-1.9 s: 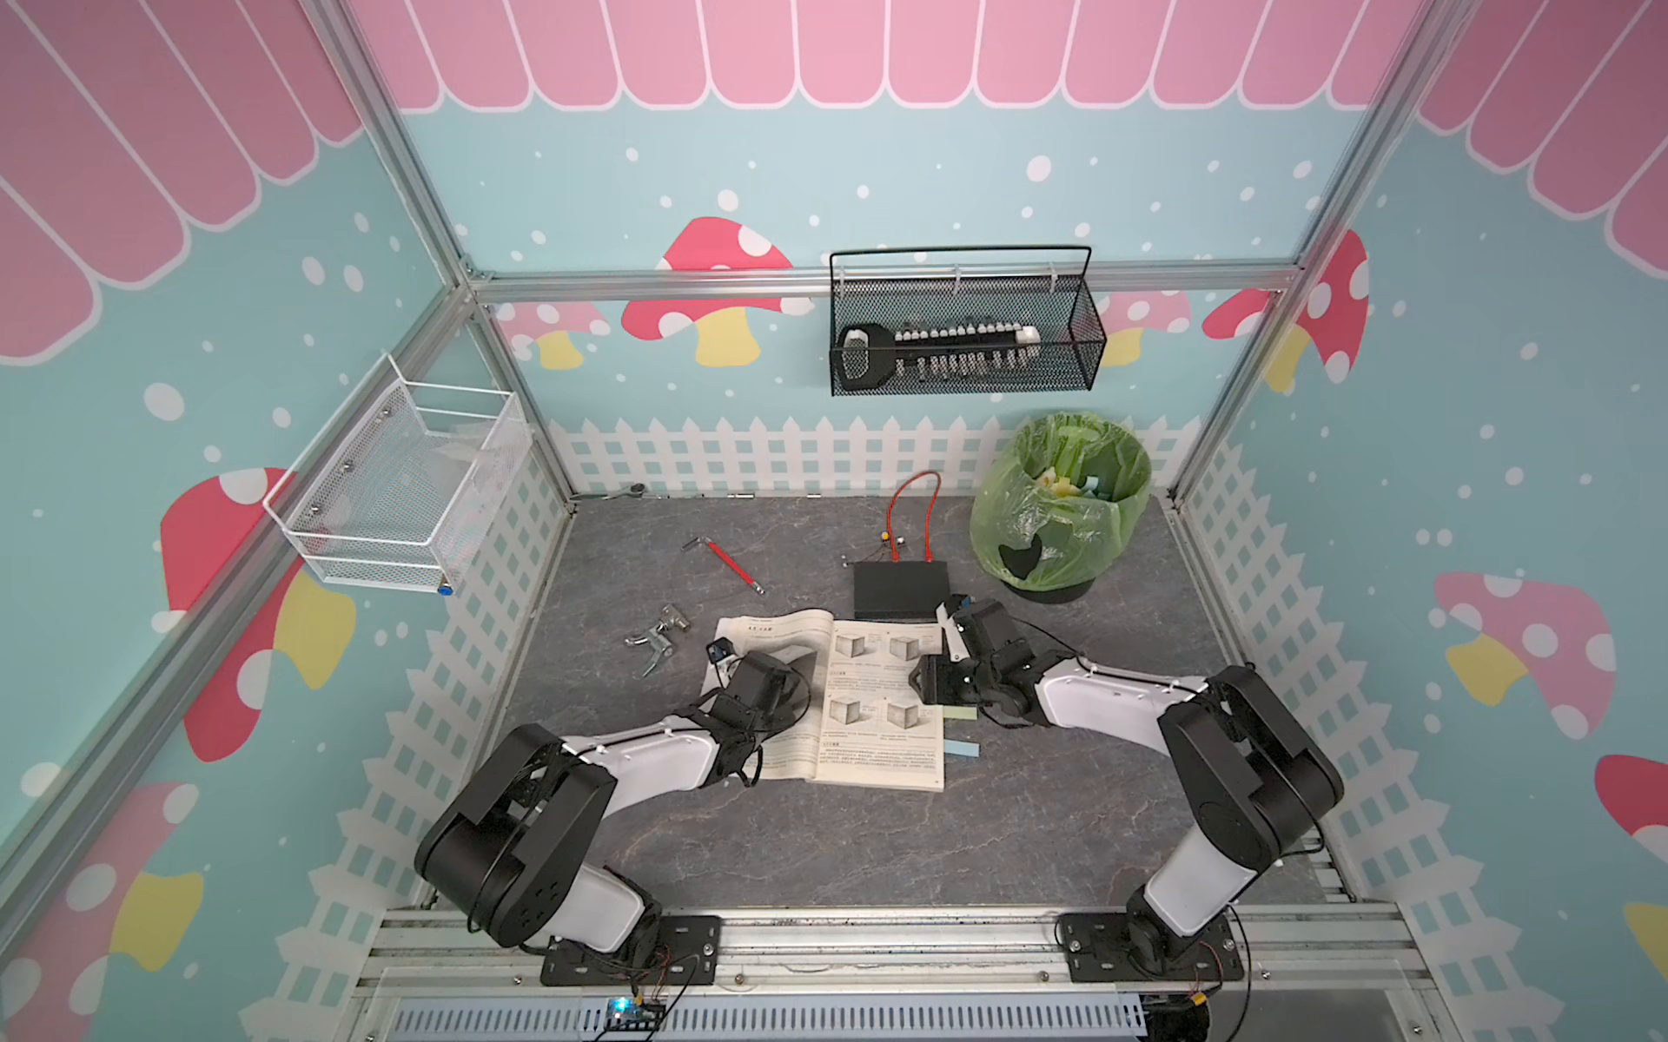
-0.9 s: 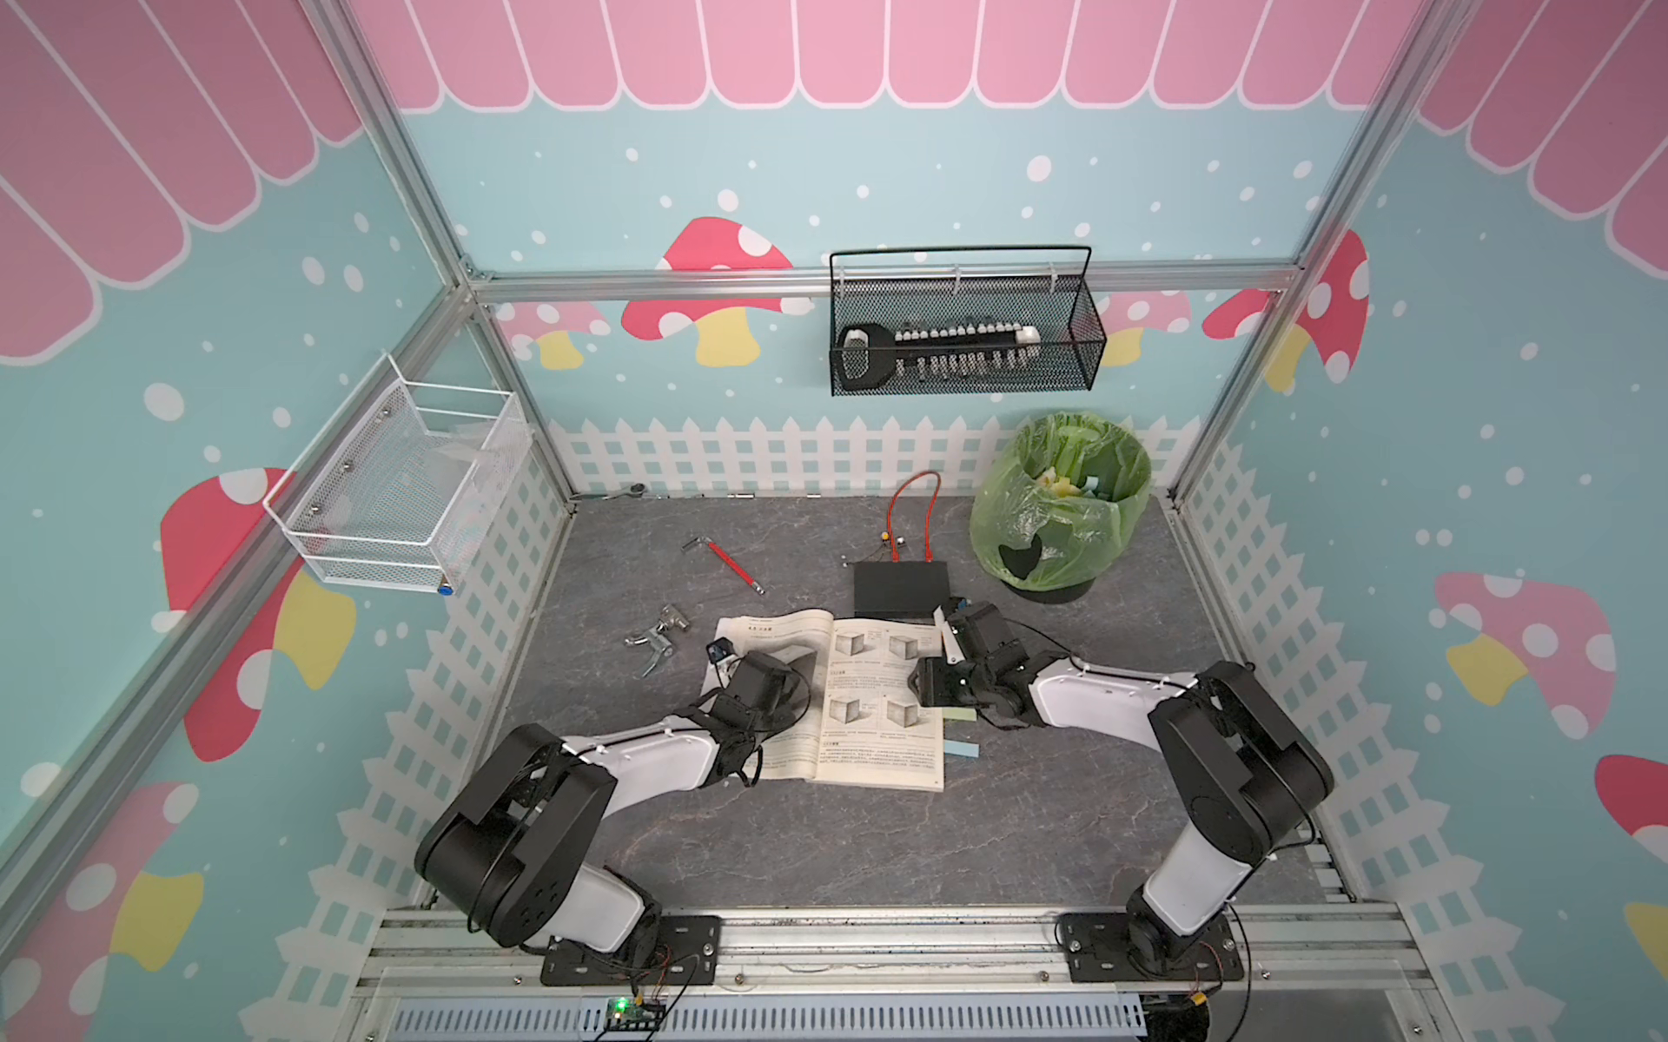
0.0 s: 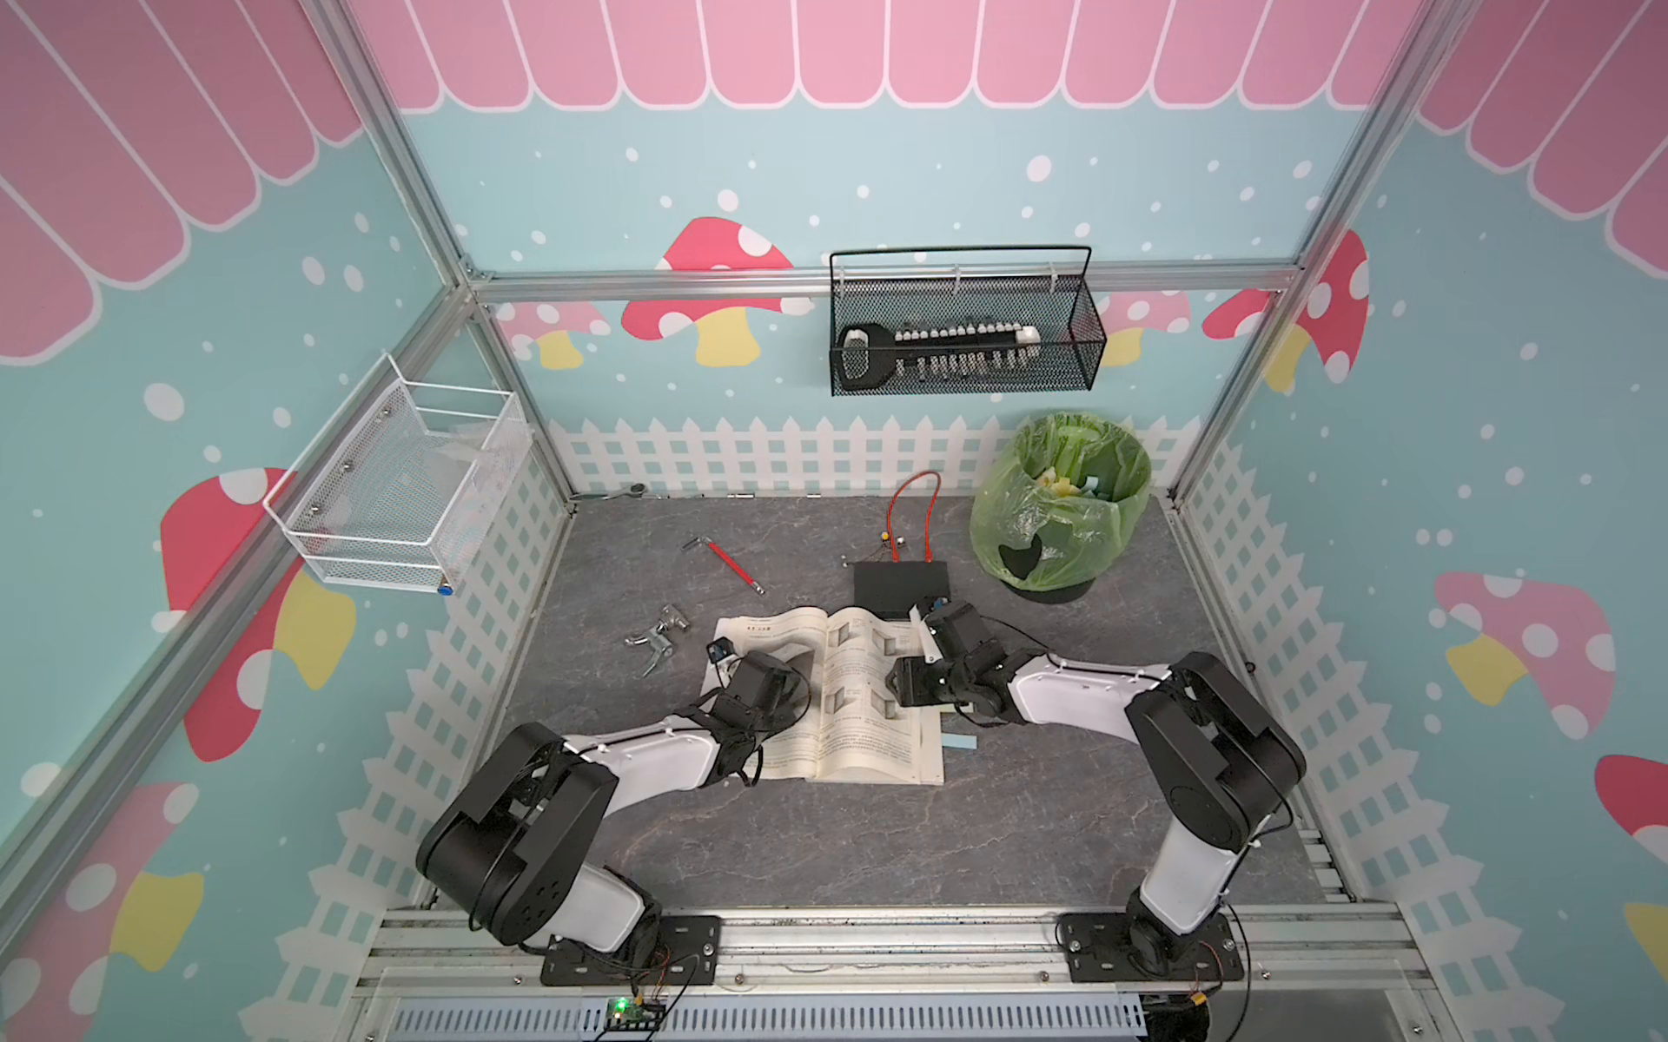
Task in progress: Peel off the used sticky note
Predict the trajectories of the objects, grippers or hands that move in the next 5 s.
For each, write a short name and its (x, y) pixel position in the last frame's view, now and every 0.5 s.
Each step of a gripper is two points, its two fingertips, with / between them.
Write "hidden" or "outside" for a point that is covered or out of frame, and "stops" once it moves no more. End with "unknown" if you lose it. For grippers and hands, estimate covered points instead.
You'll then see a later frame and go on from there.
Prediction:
open sketch book: (821, 696) (821, 696) (813, 696) (789, 702) (784, 703) stops
robot's left gripper: (769, 706)/(770, 705) (770, 704)/(771, 704) (778, 673)/(779, 673) (784, 638)/(784, 637) (762, 653)/(800, 642) (779, 723)/(780, 723) (785, 804)/(805, 800) (763, 801)/(786, 791) (762, 784)/(786, 773) (768, 781)/(791, 769) (779, 781)/(802, 769)
robot's right gripper: (887, 682)/(919, 680) (870, 677)/(900, 674) (845, 678)/(871, 675) (827, 687)/(848, 684) stops

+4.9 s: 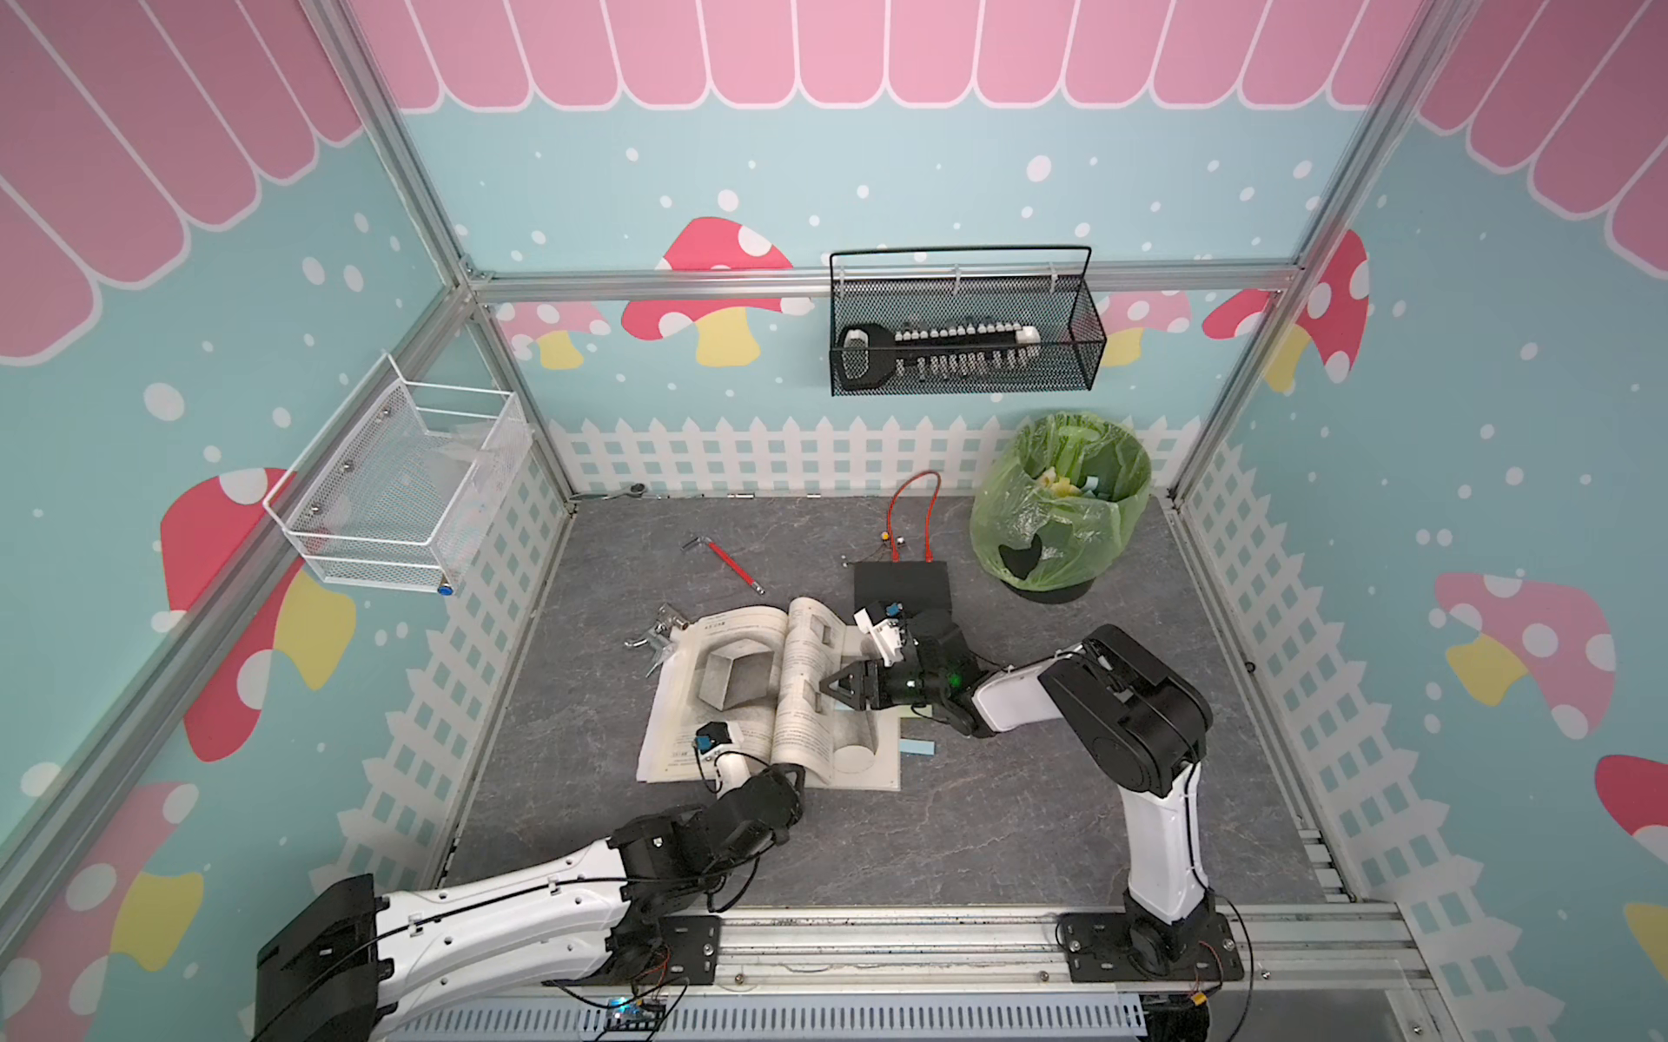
robot's left gripper: (780, 782)/(802, 770) (780, 772)/(804, 758) (776, 762)/(799, 747) (764, 758)/(785, 740) (745, 759)/(764, 736) (727, 749)/(738, 723) (716, 757)/(729, 727) (696, 756)/(708, 722) (699, 752)/(711, 719) (683, 700)/(700, 670) (693, 716)/(713, 689)
robot's right gripper: (821, 686)/(839, 683) (822, 687)/(840, 684) (830, 694)/(848, 690) (837, 696)/(852, 693) (837, 696)/(852, 694) (837, 696)/(852, 694) (836, 696)/(851, 694) (811, 664)/(827, 661) (791, 654)/(807, 652) (754, 644)/(768, 641) (743, 644)/(757, 641)

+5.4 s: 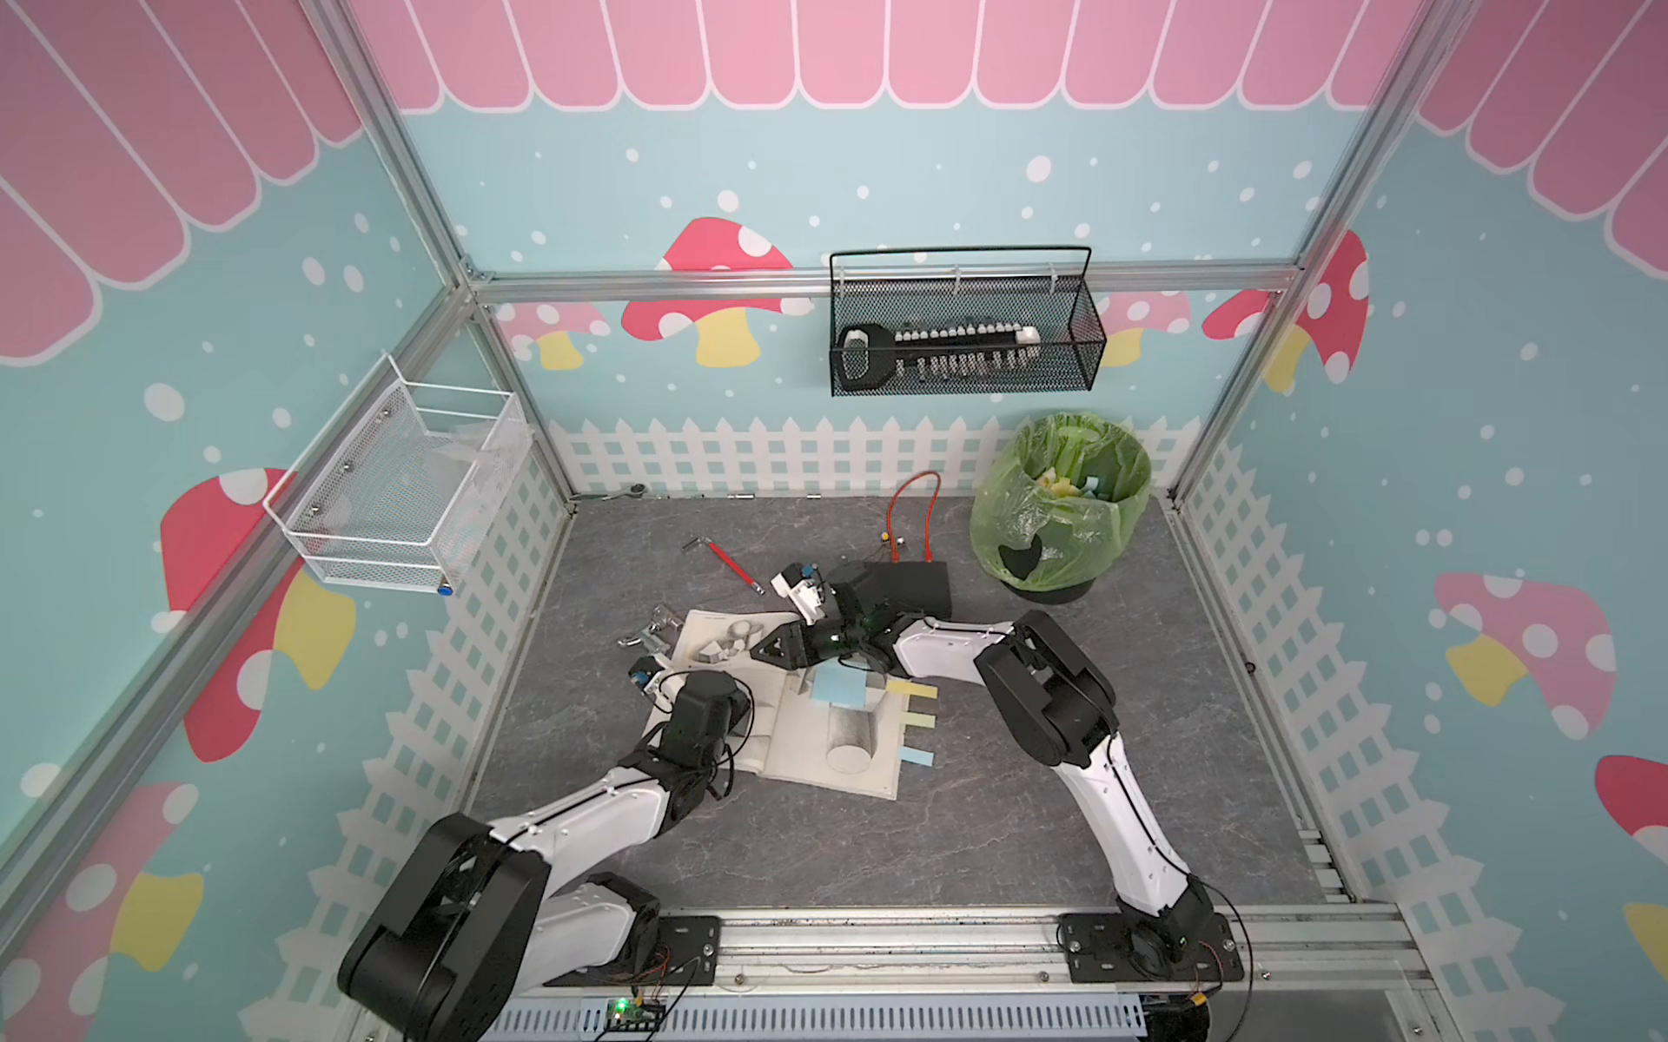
open sketch book: (784, 701) (792, 706) (813, 716) stops
light blue square sticky note: (837, 685) (847, 693) (876, 706) (873, 704) (871, 701) (868, 697) (870, 693) (875, 689) stops
robot's left gripper: (714, 692)/(728, 675) (741, 692)/(751, 681) (740, 713)/(749, 702) (740, 721)/(749, 710) (746, 716)/(754, 706) (749, 718)/(756, 708) (749, 718)/(757, 708) stops
robot's right gripper: (752, 654)/(766, 650) (763, 658)/(778, 654) (830, 699)/(858, 698) (857, 706)/(889, 713) (870, 707)/(905, 717) (860, 706)/(893, 719) (850, 698)/(882, 712) (861, 686)/(892, 709) (864, 681)/(889, 705) (872, 674)/(894, 696) (867, 661)/(892, 686)

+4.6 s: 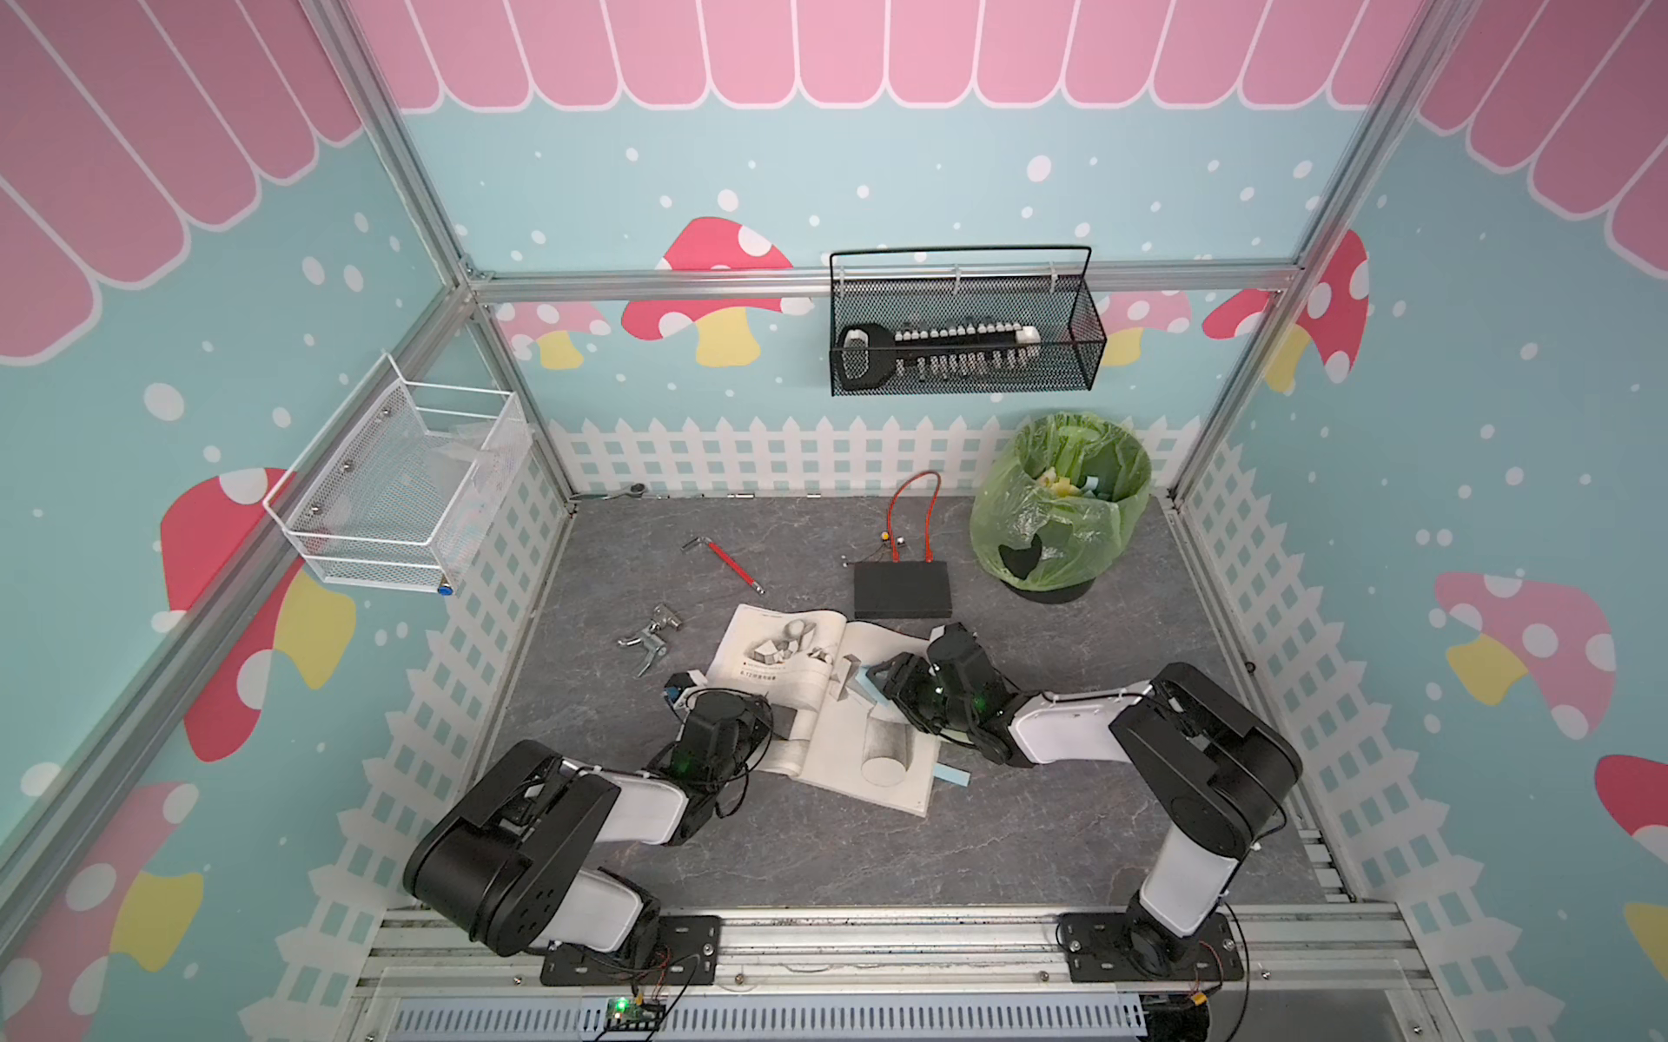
light blue square sticky note: (878, 683) (876, 677) hidden hidden hidden hidden (903, 679) (901, 677) (895, 677) (977, 585) (1082, 469)
robot's right gripper: (870, 671)/(893, 694) (868, 663)/(891, 686) (868, 666)/(887, 683) (862, 643)/(894, 651) (873, 673)/(915, 679) (860, 683)/(904, 703) (878, 672)/(903, 708) (890, 665)/(900, 690) (897, 676)/(898, 678) (927, 639)/(928, 640) (1067, 484)/(1069, 485)

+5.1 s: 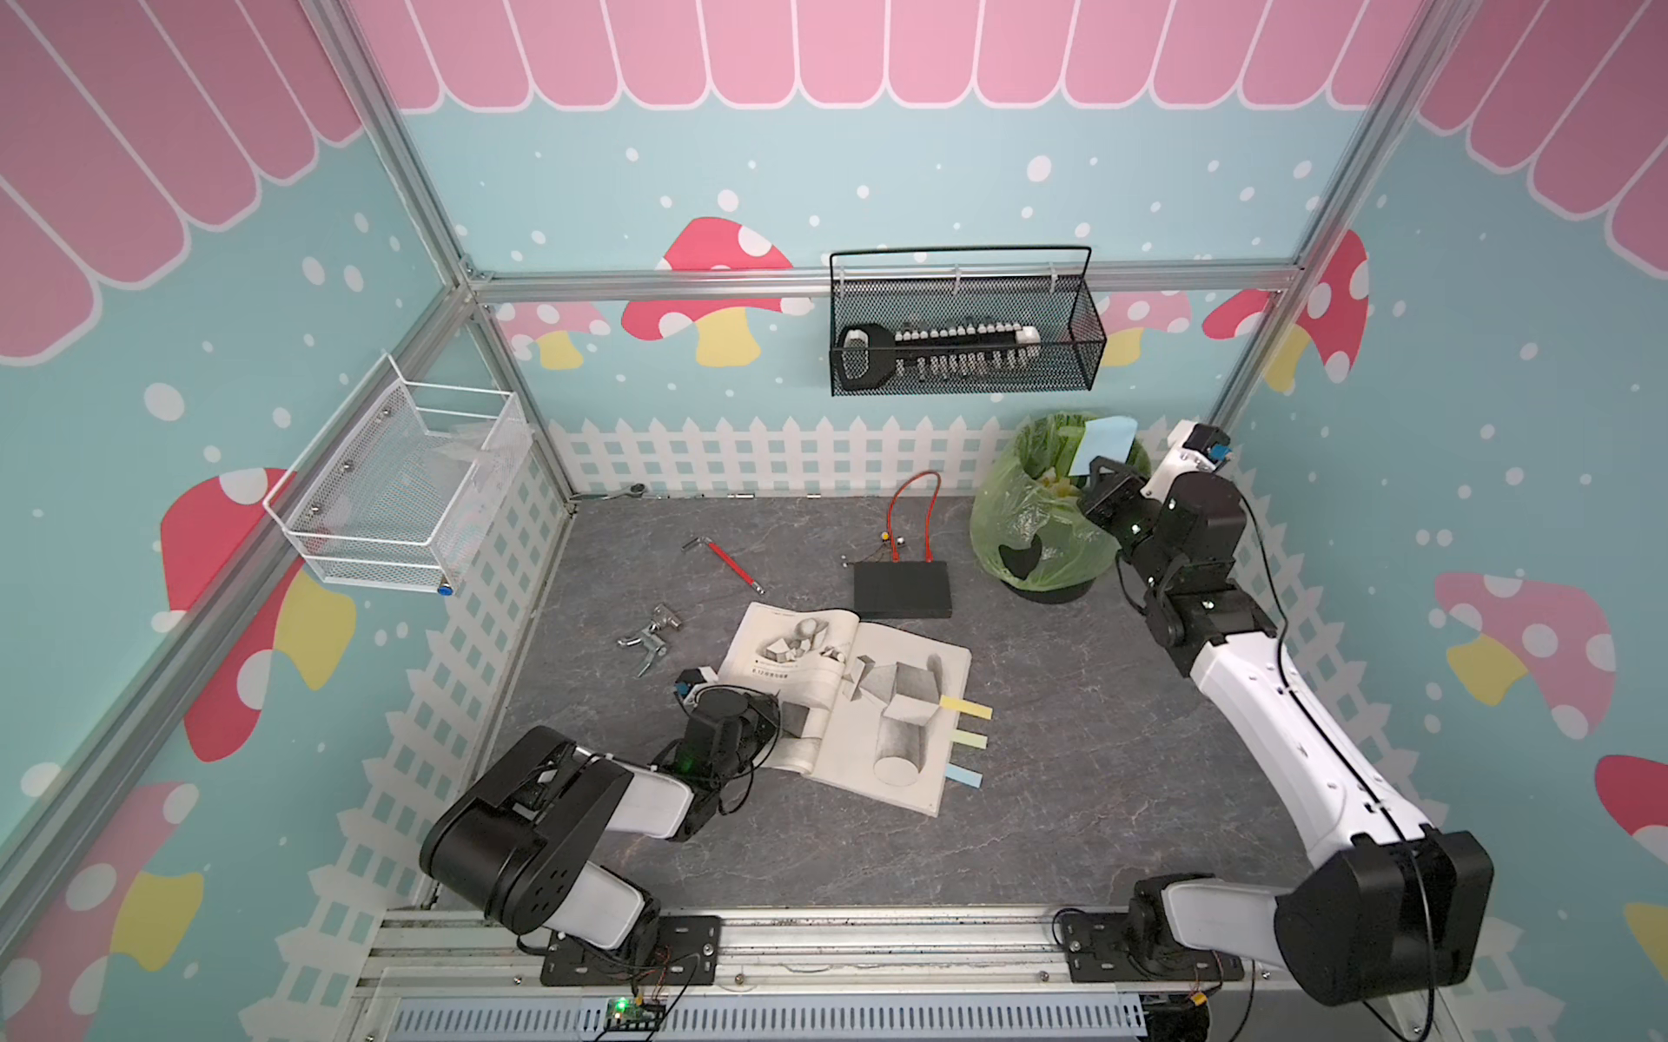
robot's left gripper: (771, 710)/(776, 703) (770, 716)/(776, 709) (770, 718)/(775, 712) (767, 732)/(770, 728) (762, 744)/(764, 740) (762, 743)/(765, 739) (770, 728)/(774, 725) (845, 717)/(851, 715) (882, 761)/(886, 760) (894, 749)/(897, 749) (897, 747)/(899, 747)
robot's right gripper: (1095, 462)/(1097, 463) (1076, 432)/(1105, 448) (1041, 485)/(1072, 495) (977, 685)/(1004, 694) (902, 684)/(912, 683) (826, 663)/(831, 663) (808, 656)/(813, 655) (798, 662)/(804, 660) (797, 660)/(806, 658) (893, 640)/(918, 640) (959, 687)/(997, 695)

